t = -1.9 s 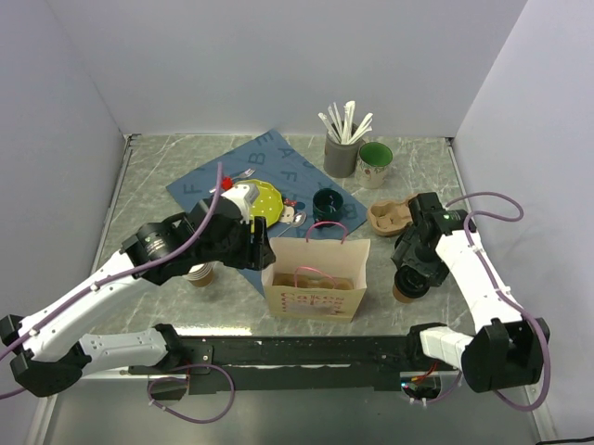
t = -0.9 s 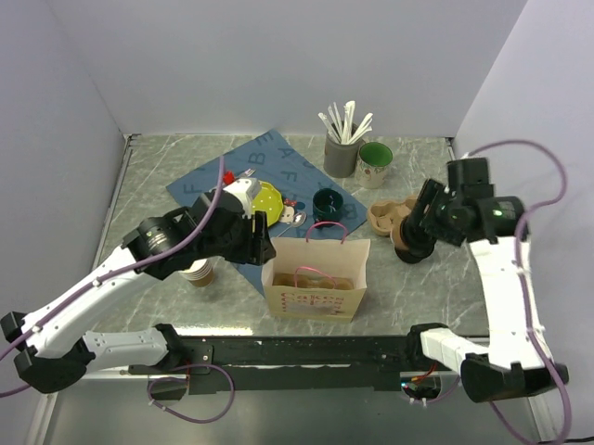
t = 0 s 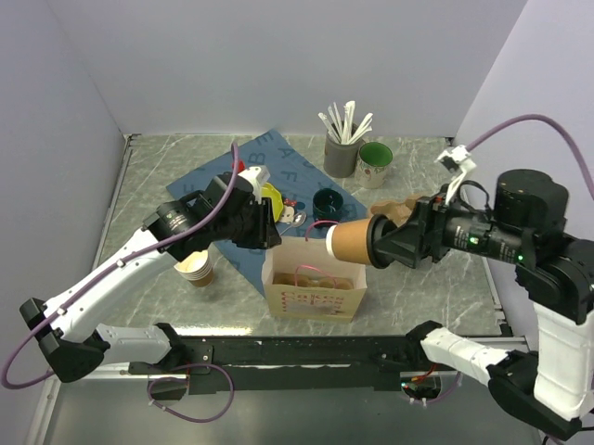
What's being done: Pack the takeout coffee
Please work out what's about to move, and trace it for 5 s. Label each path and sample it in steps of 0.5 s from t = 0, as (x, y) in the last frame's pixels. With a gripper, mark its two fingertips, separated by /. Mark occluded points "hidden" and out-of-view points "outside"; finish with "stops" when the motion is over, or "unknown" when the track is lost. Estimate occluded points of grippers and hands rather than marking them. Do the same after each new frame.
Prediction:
paper bag with pink handles: (315, 280) (315, 279) (315, 278) (317, 278) (322, 278) (340, 276) (346, 275) (346, 274) (335, 269) (326, 269) (325, 272)
brown coffee cup with black lid: (359, 241) (340, 239) (334, 249) (336, 255) (333, 260) (336, 267) (339, 270) (340, 270) hidden hidden hidden
brown pulp cup carrier: (314, 287) (314, 287) (314, 287) (315, 287) (321, 286) (338, 283) (343, 282) (343, 281) (333, 276) (322, 276) (321, 281)
robot's left gripper: (268, 239)/(280, 241) (269, 239)/(281, 240) (273, 239)/(282, 240) (273, 244)/(280, 245) (279, 247)/(279, 247) (293, 234)/(299, 235) (288, 243)/(299, 246) (299, 243)/(306, 244) (299, 238)/(299, 238) (286, 253)/(286, 253) (282, 249)/(282, 249)
robot's right gripper: (372, 241)/(391, 230) (345, 240)/(367, 227) (332, 250)/(355, 231) (333, 257)/(356, 238) (329, 263)/(351, 242) (333, 273)/(354, 250) (341, 282)/(362, 260) (341, 281)/(363, 260) (345, 278)/(366, 256) (341, 281)/(358, 255) (328, 290)/(343, 263)

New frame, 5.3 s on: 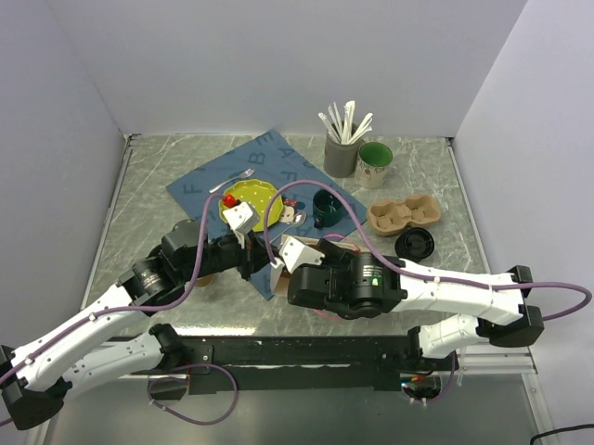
robot's left gripper: (282, 252)/(282, 252) (283, 252)/(283, 252) (282, 257)/(282, 257) (283, 262)/(283, 262) (282, 266)/(282, 266) (281, 258)/(281, 258) (279, 260)/(279, 260) (279, 263)/(279, 263) stops

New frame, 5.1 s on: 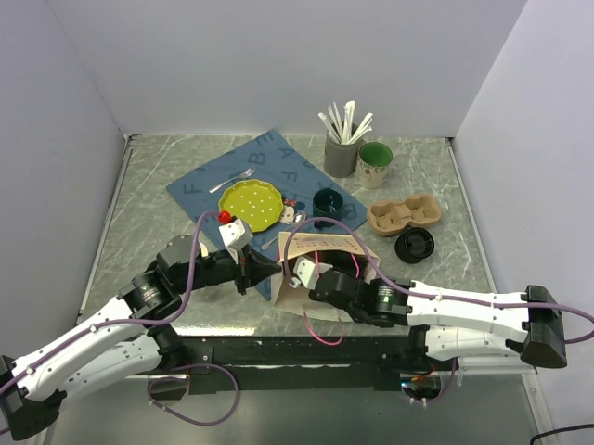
paper bag with pink handles: (324, 276) (323, 275) (322, 274) (321, 274) (320, 273) (319, 273) (320, 273) (321, 272) (322, 270) (322, 267) (320, 265)
robot's right gripper: (336, 278)/(346, 255) (336, 275)/(346, 252) (331, 272)/(342, 250) (329, 274)/(340, 251) (327, 272)/(338, 250) (325, 275)/(339, 247) (325, 277)/(340, 248) (329, 276)/(343, 246) (330, 275)/(345, 246) (332, 270)/(343, 248) (329, 261)/(339, 242)

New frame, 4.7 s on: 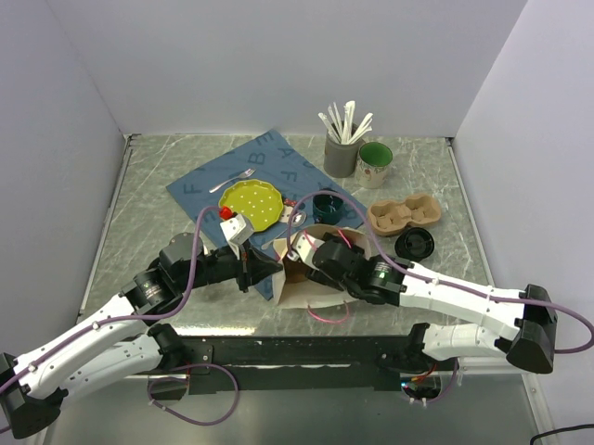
robot's right gripper: (332, 268)/(342, 248) (330, 260)/(340, 241) (331, 263)/(341, 245) (332, 277)/(337, 254) (334, 274)/(337, 248) (332, 277)/(331, 254) (337, 278)/(335, 255) (337, 271)/(336, 257) (336, 267)/(336, 263) stops

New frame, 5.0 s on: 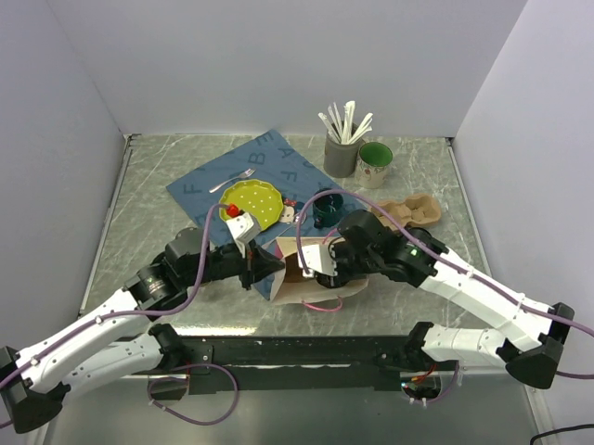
paper bag with pink handles: (319, 271) (321, 265) (318, 270) (314, 275) (306, 288) (295, 306) (294, 308) (295, 305) (292, 307) (289, 294) (288, 290)
brown coffee cup with black lid: (328, 270) (318, 272) (309, 229) (300, 185) (319, 202) (353, 252) (364, 270) (368, 278) (374, 287) (381, 291) (383, 292)
brown pulp cup carrier: hidden (321, 262) (320, 267) (318, 272) hidden hidden hidden (298, 301) (299, 304) (292, 301) (290, 300)
robot's left gripper: (284, 263)/(284, 263) (281, 252)/(281, 252) (277, 249)/(277, 249) (274, 254)/(274, 254) (267, 275)/(267, 275) (253, 280)/(253, 280) (257, 279)/(257, 279) (255, 278)/(255, 278) (251, 282)/(251, 282) (241, 275)/(248, 284) (228, 228)/(238, 254)
robot's right gripper: (334, 270)/(334, 263) (325, 269)/(324, 261) (319, 253)/(319, 245) (305, 197)/(309, 190) (355, 187)/(361, 186) (376, 252)/(381, 254) (372, 272)/(377, 275) (378, 282)/(383, 285) (386, 287)/(390, 291) (395, 291)/(411, 306) (400, 276)/(421, 286)

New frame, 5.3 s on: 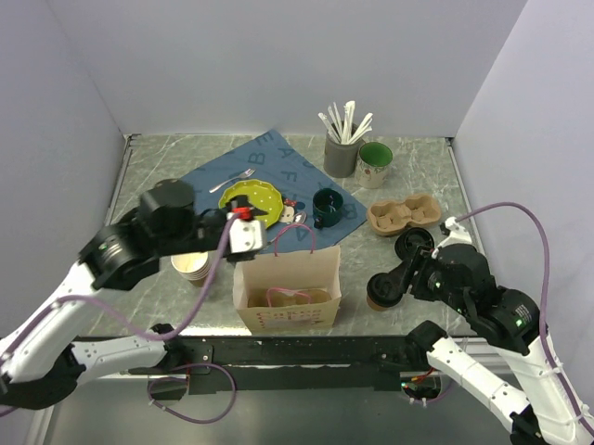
paper bag with pink handles: (288, 290) (288, 290) (288, 290) (295, 287) (295, 271) (279, 261) (282, 262) (283, 263) (285, 264) (306, 251) (326, 238)
brown pulp cup carrier: (290, 300) (290, 300) (290, 300) (296, 298) (295, 283) (283, 274) (285, 272) (285, 270) (286, 269) (302, 256) (317, 244)
robot's left gripper: (267, 214)/(270, 242) (288, 215)/(291, 237) (289, 224)/(291, 231) (288, 226)/(288, 226) (256, 214)/(274, 230) (240, 181)/(267, 191) (279, 174)/(292, 196) (303, 187)/(306, 210) (306, 204)/(306, 210) (304, 189)/(304, 189) (287, 216)/(287, 216)
robot's right gripper: (389, 273)/(408, 278) (357, 249)/(368, 252) (332, 259)/(349, 261) (345, 261)/(345, 261) (334, 235)/(334, 235) (306, 217)/(313, 206) (338, 215)/(359, 208) (379, 240)/(400, 236) (388, 245)/(409, 242) (390, 242)/(412, 242) (390, 241)/(413, 245)

